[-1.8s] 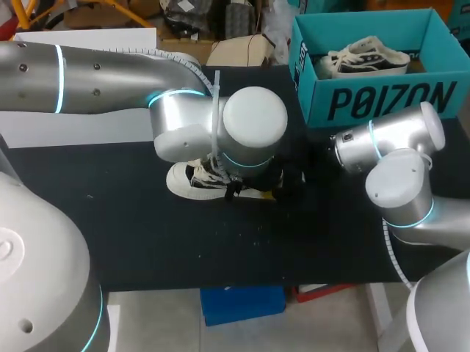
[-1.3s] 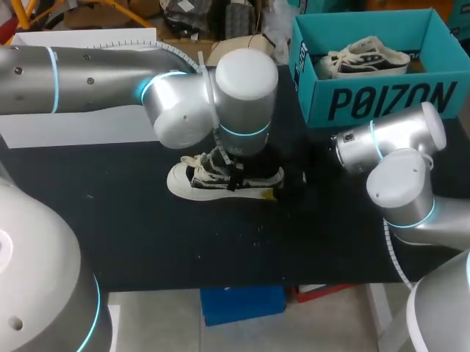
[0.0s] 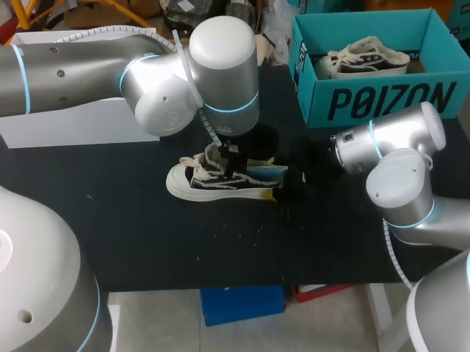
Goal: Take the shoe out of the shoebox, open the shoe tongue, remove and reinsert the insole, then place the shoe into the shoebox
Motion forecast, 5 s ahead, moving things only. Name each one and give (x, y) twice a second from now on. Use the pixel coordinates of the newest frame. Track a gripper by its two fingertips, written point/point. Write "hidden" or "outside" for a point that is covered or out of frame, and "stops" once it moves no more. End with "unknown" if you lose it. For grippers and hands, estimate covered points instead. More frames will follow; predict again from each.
blue and white insole: (236, 175) (239, 175) (240, 175) (243, 173) (253, 173) (274, 162) (294, 145) (299, 143) (309, 144) (316, 142) (322, 135)
robot's left gripper: (242, 171)/(242, 172) (255, 169)/(251, 178) (262, 168)/(257, 180) (272, 164)/(270, 171) (277, 176)/(275, 178) (301, 165)/(299, 169) (318, 141)/(316, 145) (315, 136)/(314, 139) (320, 127)/(319, 131) (330, 106)/(329, 110) (333, 88)/(333, 91)

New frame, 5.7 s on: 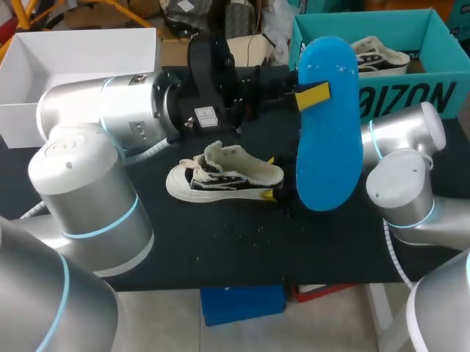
robot's right gripper: (261, 195)/(262, 172) (270, 189)/(272, 162) (272, 187)/(271, 159) (270, 187)/(269, 160) (267, 191)/(265, 163) (264, 193)/(262, 165) (260, 191)/(256, 163) (267, 189)/(265, 160) (271, 191)/(270, 163) (275, 194)/(274, 167) (278, 186)/(277, 157)

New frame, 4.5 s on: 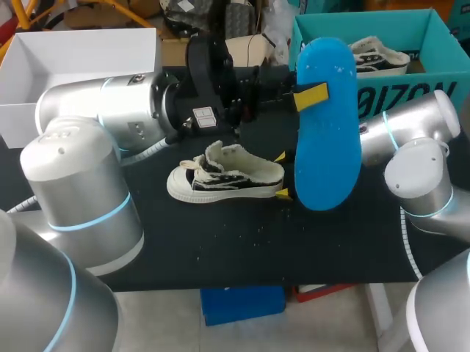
black and white sneaker: (224, 177) (224, 177) (224, 177) (224, 177) (224, 177) (224, 177) (225, 176) (243, 149) (251, 145) (254, 151) (257, 153)
robot's right gripper: (275, 194)/(274, 167) (278, 186)/(277, 157) (268, 173)/(264, 148) (246, 166)/(241, 143) (236, 172)/(233, 155) (233, 168)/(233, 167) (234, 168)/(234, 167) (251, 137)/(251, 137) (264, 139)/(264, 138) (269, 139)/(269, 139) (269, 154)/(269, 154)

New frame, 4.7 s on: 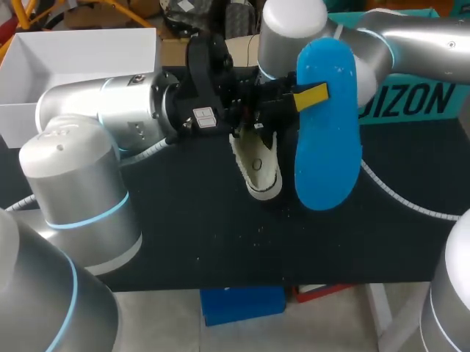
blue and white insole: (328, 125) (328, 125) (328, 125) (328, 125) (328, 125) (328, 125) (328, 125) (328, 125) (327, 126) (319, 126) (312, 127)
robot's left gripper: (326, 86)/(325, 89) (326, 86)/(325, 89) (326, 86)/(325, 89) (326, 86)/(325, 89) (326, 85)/(325, 89) (326, 85)/(325, 89) (326, 85)/(325, 89) (326, 85)/(325, 89) (326, 85)/(325, 89) (326, 85)/(325, 89) (320, 92)/(319, 97)
robot's right gripper: (269, 146)/(270, 146) (268, 155)/(269, 155) (275, 152)/(276, 152) (275, 154)/(276, 154) (267, 155)/(279, 156) (252, 144)/(284, 150) (260, 130)/(289, 144) (267, 119)/(287, 140) (276, 109)/(287, 135) (285, 104)/(287, 133) (288, 105)/(287, 133)

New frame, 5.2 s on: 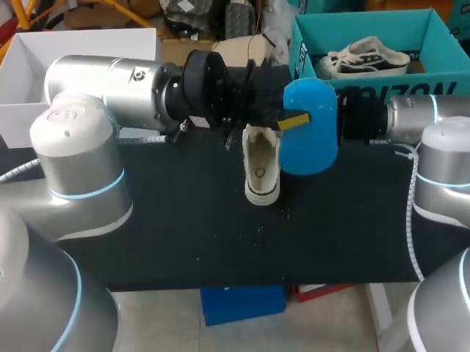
blue and white insole: (309, 127) (301, 131) (303, 139) (273, 165) (268, 167) (266, 162) (258, 154) (258, 140) (259, 135) stops
robot's left gripper: (312, 105)/(311, 110) (303, 110)/(301, 114) (304, 120)/(303, 124) (273, 172)/(272, 176) (272, 173)/(271, 176) (268, 181)/(267, 184) (258, 181)/(257, 183) (258, 167)/(258, 168) (261, 162)/(261, 163) stops
robot's right gripper: (288, 105)/(287, 133) (288, 105)/(287, 133) (288, 104)/(287, 132) (288, 104)/(287, 132) (288, 104)/(287, 132) (288, 104)/(287, 132) (288, 104)/(287, 132) (288, 104)/(287, 132) (288, 104)/(287, 132) (285, 106)/(285, 131) (267, 122)/(267, 135)

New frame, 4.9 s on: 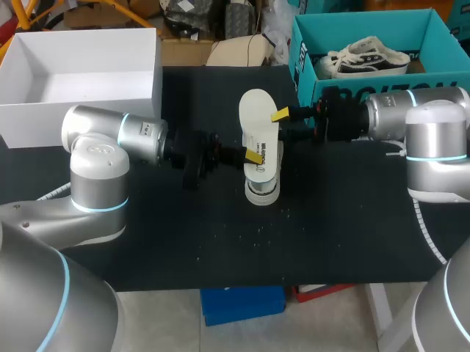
robot's left gripper: (261, 162)/(261, 163) (261, 162)/(261, 163) (256, 147)/(249, 159) (255, 132)/(233, 151) (280, 133)/(249, 147) (280, 140)/(239, 146) (275, 135)/(231, 138) (273, 138)/(231, 144) (271, 114)/(231, 119) (270, 84)/(231, 88) (276, 68)/(240, 70)
robot's right gripper: (271, 119)/(271, 134) (261, 127)/(262, 135) (261, 129)/(262, 130) stops

